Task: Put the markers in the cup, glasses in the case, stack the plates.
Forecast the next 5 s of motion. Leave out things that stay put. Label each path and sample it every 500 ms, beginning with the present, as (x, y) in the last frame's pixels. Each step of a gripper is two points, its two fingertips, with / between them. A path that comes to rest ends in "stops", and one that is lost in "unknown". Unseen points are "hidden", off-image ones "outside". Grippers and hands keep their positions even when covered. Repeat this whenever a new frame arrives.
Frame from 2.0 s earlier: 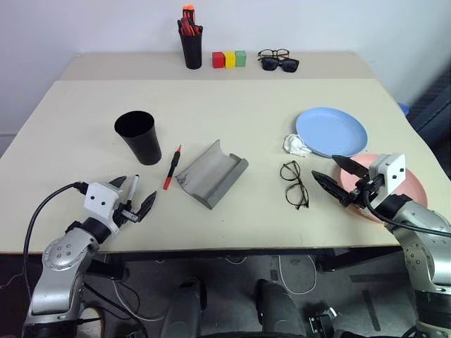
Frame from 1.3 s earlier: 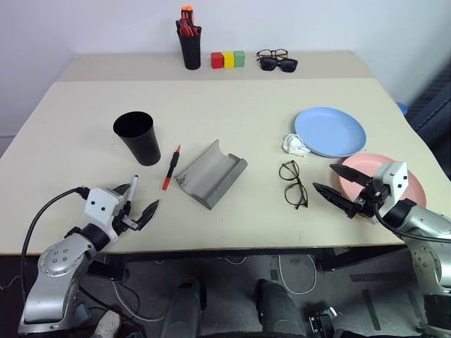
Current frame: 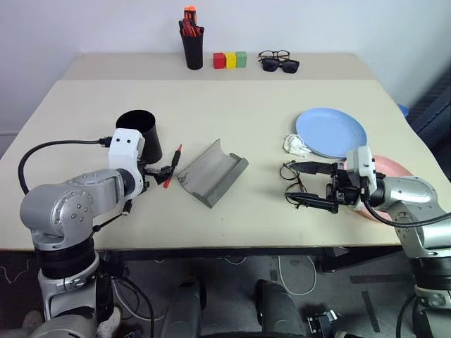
red and black marker: (173, 167) (173, 167) (173, 161) (193, 154) (162, 105) (118, 66) (132, 74) (147, 86) (148, 85) (166, 115) hidden
left gripper: (163, 169)/(173, 168) (161, 175)/(174, 174) (166, 171)/(174, 172) (182, 168)/(187, 171) (154, 123)/(161, 125) (114, 88)/(123, 89) (128, 93)/(136, 94) (142, 103)/(149, 104) (139, 99)/(149, 101) (134, 105)/(156, 110) (151, 94)/(173, 101)
right gripper: (284, 194)/(287, 165) (288, 189)/(295, 161) (288, 188)/(296, 161) (288, 184)/(296, 157) (284, 179)/(293, 152) (282, 175)/(291, 149) (285, 173)/(294, 148) (289, 172)/(299, 146) (286, 166)/(297, 140) (287, 165)/(298, 139) (290, 161)/(301, 136)

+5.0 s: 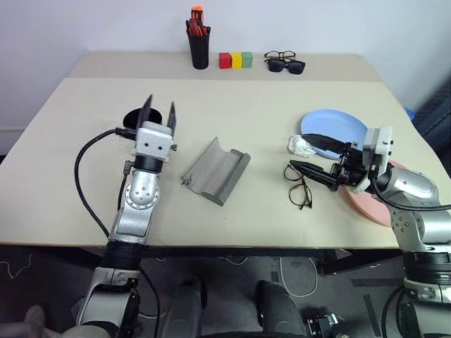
red and black marker: hidden hidden hidden hidden (195, 165) (196, 164) (186, 142) (127, 37) (127, 60) (131, 73) (137, 84)
gray glasses case: (216, 173) (214, 173) (210, 172) (211, 172) (226, 168) (229, 168) (229, 168) (229, 168) (230, 168) stops
left gripper: (151, 94)/(173, 101) (166, 154)/(187, 159) (163, 163)/(182, 169) (161, 168)/(179, 173) (185, 168)/(196, 168) (191, 169)/(197, 173) (180, 148)/(186, 151) (121, 54)/(130, 56) (122, 75)/(131, 77) (127, 84)/(136, 86) (130, 92)/(144, 94)
right gripper: (290, 161)/(301, 136) (290, 160)/(302, 135) (290, 158)/(302, 134) (289, 158)/(302, 134) (288, 158)/(302, 134) (291, 163)/(305, 138) (299, 181)/(311, 153) (307, 176)/(316, 149) (297, 169)/(306, 143) (292, 164)/(302, 138) (288, 161)/(298, 134)

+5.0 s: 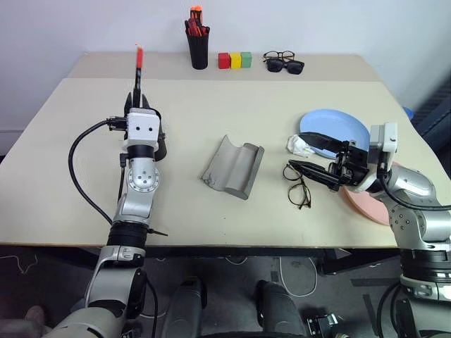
red and black marker: (137, 84) (139, 106) (140, 128) stops
white marker with black cap: hidden hidden (125, 194) (124, 194) (122, 194) (120, 194) (127, 191) (162, 164) (135, 85) (117, 91) (118, 96)
gray glasses case: (233, 168) (229, 167) (224, 166) stops
thin-framed eyeglasses: (297, 184) (293, 183) (288, 181) stops
left gripper: (130, 92)/(144, 94) (127, 134)/(144, 138) (124, 176)/(145, 181) (126, 188)/(147, 193) (126, 186)/(144, 189) (117, 185)/(127, 186) (123, 187)/(131, 188) (160, 158)/(167, 161) (130, 77)/(138, 78) (112, 83)/(120, 84) (116, 88)/(127, 90)
right gripper: (288, 161)/(298, 134) (287, 177)/(293, 150) (285, 194)/(288, 166) (277, 204)/(278, 174) (270, 207)/(269, 175) (268, 202)/(269, 171) (271, 200)/(273, 170) (273, 192)/(279, 164) (273, 175)/(281, 149) (272, 172)/(281, 146) (273, 172)/(281, 145)

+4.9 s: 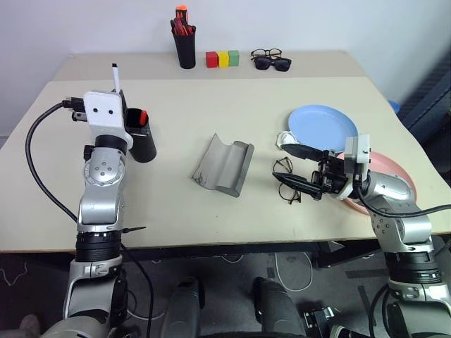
white marker with black cap: (118, 96) hidden (133, 136) (130, 137) (130, 137) (132, 136) (136, 134) (136, 134) (136, 134) hidden (135, 134)
gray glasses case: (223, 166) (223, 166) (223, 166) (223, 166) (221, 166) (223, 165) (225, 164) (222, 164) (220, 162) (217, 159) (218, 155)
left gripper: (114, 89)/(122, 90) (121, 84)/(149, 90) (223, 142)/(232, 147) (249, 153)/(255, 158) (245, 145)/(252, 153) (239, 151)/(247, 160) (231, 159)/(240, 172) (225, 159)/(234, 172) (224, 157)/(234, 172) (224, 151)/(231, 172) (220, 148)/(227, 168)
right gripper: (272, 173)/(280, 146) (276, 171)/(285, 144) (286, 173)/(296, 148) (292, 174)/(305, 150) (297, 174)/(312, 150) (297, 175)/(311, 150) (296, 176)/(309, 151) (296, 173)/(310, 149) (297, 172)/(311, 148) stops

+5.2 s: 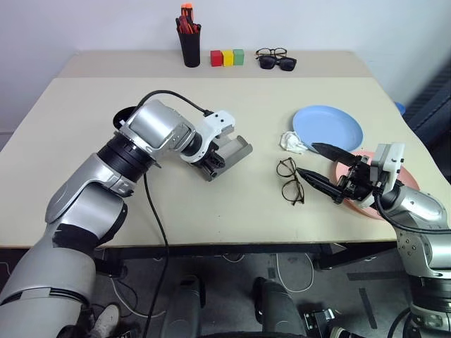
red and black marker: hidden (143, 127) (141, 127) (141, 127) hidden hidden (136, 128) (136, 128) (136, 128) (135, 128) (128, 130)
white marker with black cap: (135, 134) (135, 134) (135, 134) (135, 134) hidden hidden hidden hidden hidden (127, 137) (120, 139)
gray glasses case: (220, 154) (237, 159) (236, 160) (234, 158) (233, 158) (231, 158) (229, 158) (228, 159) (224, 159) (220, 160) (214, 160)
thin-framed eyeglasses: (292, 182) (292, 182) (290, 180) (290, 180) (290, 180) (285, 179) (281, 178) (282, 175) (277, 174) (271, 166) (237, 136)
left gripper: (218, 148)/(224, 166) (225, 167)/(229, 175) (221, 168)/(223, 176) (223, 163)/(223, 172) (239, 138)/(241, 157) (221, 155)/(222, 176) (203, 171)/(204, 195) (196, 177)/(197, 201) (198, 173)/(200, 198) (196, 170)/(200, 195) (184, 171)/(191, 194)
right gripper: (296, 168)/(311, 144) (295, 169)/(311, 146) (296, 169)/(312, 146) (297, 171)/(314, 148) (302, 178)/(319, 159) (291, 181)/(304, 165) (279, 185)/(290, 171) (274, 184)/(285, 173) (272, 179)/(278, 172) (269, 168)/(272, 164) (236, 140)/(238, 135)

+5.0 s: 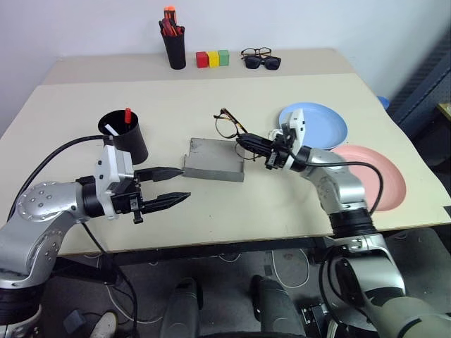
red and black marker: (128, 130) (126, 130) (129, 130) (133, 129) hidden hidden (140, 125) stops
white marker with black cap: (120, 139) (118, 139) hidden hidden hidden hidden (133, 134) stops
gray glasses case: (214, 160) (212, 160) (214, 160) (217, 160) (219, 160) (222, 160) stops
thin-framed eyeglasses: (237, 136) (219, 138) (217, 146) (218, 157) (219, 162) (222, 162) stops
left gripper: (184, 171)/(191, 194) (174, 170)/(183, 192) (173, 153)/(182, 168) (175, 123)/(182, 130) (191, 95)/(198, 98) (204, 112)/(210, 115) (211, 130)/(215, 134) (215, 125)/(220, 131) (217, 116)/(221, 122) (211, 126)/(212, 134) (214, 131)/(216, 139)
right gripper: (236, 140)/(238, 135) (218, 143)/(221, 138) (235, 156)/(242, 146) (267, 175)/(282, 154) (309, 202)/(328, 174) (320, 213)/(342, 184) (323, 214)/(348, 187) (319, 211)/(344, 183) (317, 206)/(342, 179) (316, 204)/(340, 176) (314, 204)/(338, 175)

